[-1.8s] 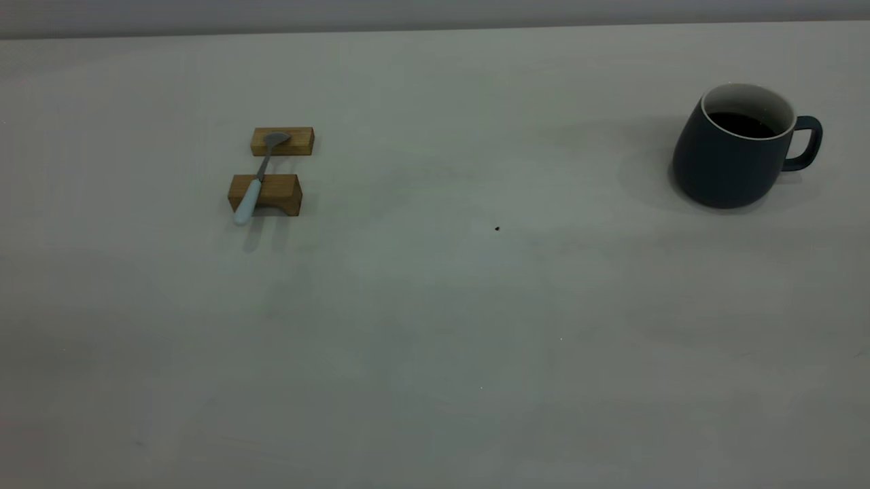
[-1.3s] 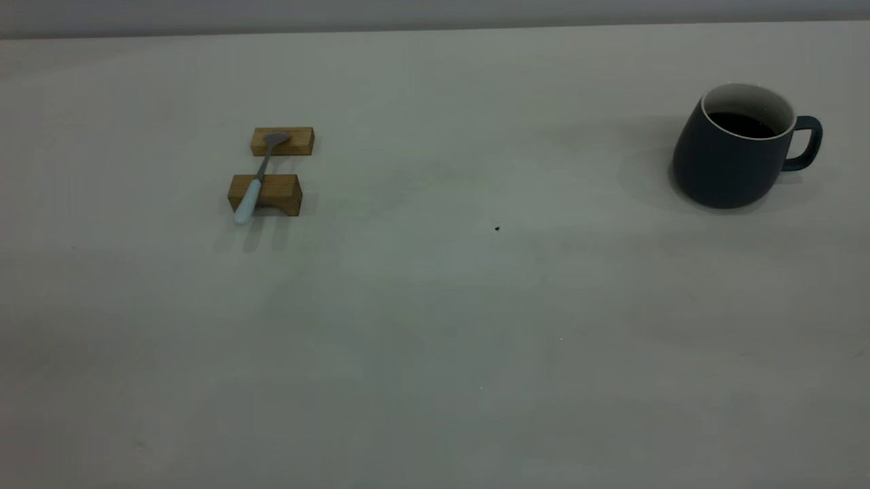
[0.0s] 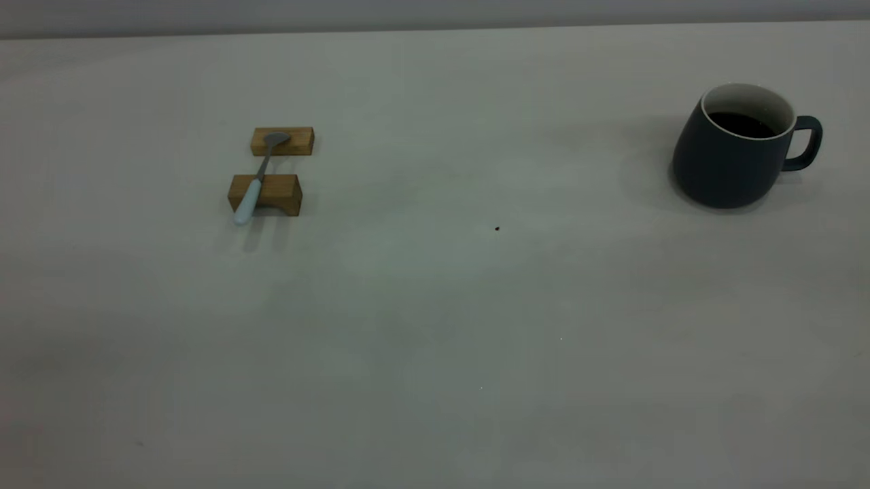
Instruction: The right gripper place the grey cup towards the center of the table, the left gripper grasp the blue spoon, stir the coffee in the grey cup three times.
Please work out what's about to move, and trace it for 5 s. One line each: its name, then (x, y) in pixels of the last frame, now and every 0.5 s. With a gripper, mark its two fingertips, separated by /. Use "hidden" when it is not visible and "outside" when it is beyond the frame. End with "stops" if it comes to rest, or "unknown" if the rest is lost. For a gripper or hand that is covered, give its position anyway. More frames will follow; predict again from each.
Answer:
dark grey cup of coffee: (739, 147) (739, 147) (739, 147) (739, 147) (739, 147) (729, 144) (708, 140) (666, 142) (570, 155) (499, 154) (468, 153)
robot's right gripper: outside outside (828, 44)/outside (770, 123)/(772, 72) (805, 114)/(807, 62) (813, 139)/(814, 88) (795, 169)/(796, 119) (716, 174)/(712, 122) (623, 193)/(616, 141) (538, 178)/(533, 126) (527, 176)/(532, 125)

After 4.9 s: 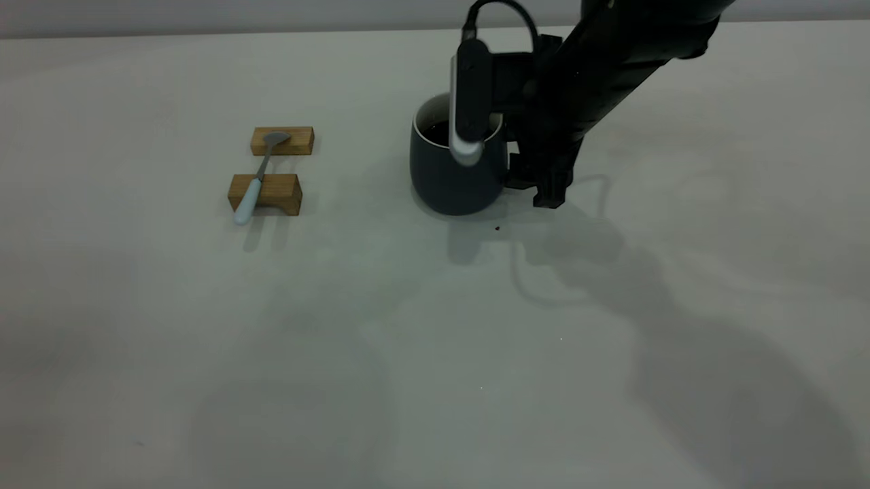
robot's left gripper: outside outside outside outside outside outside outside outside outside outside/(22, 105) (130, 145)/(196, 138)
robot's right gripper: (516, 181)/(515, 128) (566, 95)/(595, 60) outside outside outside outside stops

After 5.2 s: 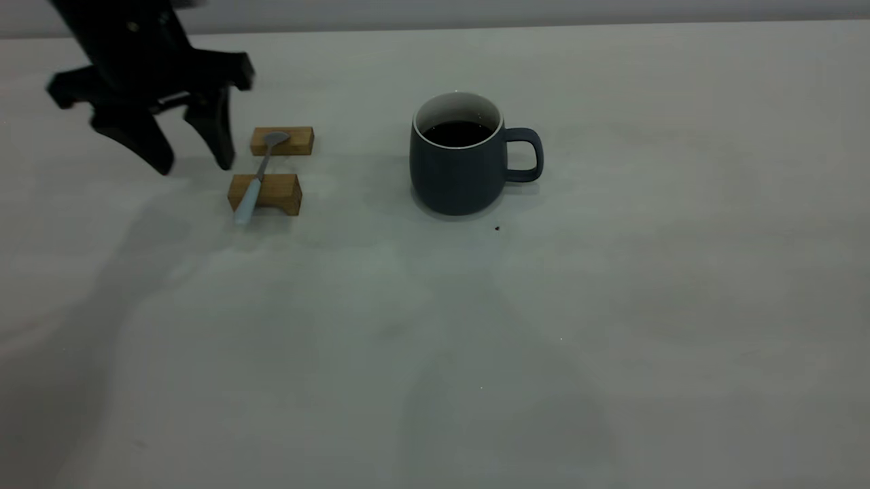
blue-handled spoon: (260, 179) (260, 179) (260, 179) (260, 179) hidden hidden hidden hidden hidden (474, 34) (455, 60)
robot's left gripper: (168, 163)/(230, 158) (202, 211)/(260, 208) (213, 226)/(268, 224) (246, 219)/(260, 217) (249, 76)/(265, 72) outside outside outside outside outside (502, 40)/(498, 34)

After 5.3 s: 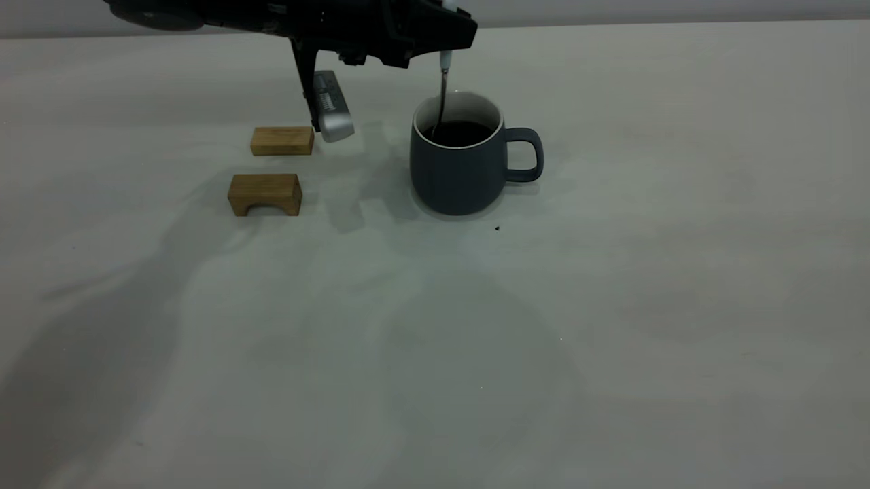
blue-handled spoon: (444, 75) (460, 88) (466, 93) (474, 93) (483, 93) (491, 92) (457, 105) (454, 111) (469, 112) (483, 114) (488, 114)
robot's left gripper: (473, 34)/(469, 29) (504, 52)/(499, 46) (502, 62)/(499, 55) (512, 52)/(508, 46) (485, 73)/(483, 66) (518, 55)/(515, 49) (477, 79)/(474, 72) (481, 95)/(478, 85) (491, 88)/(485, 64) outside outside

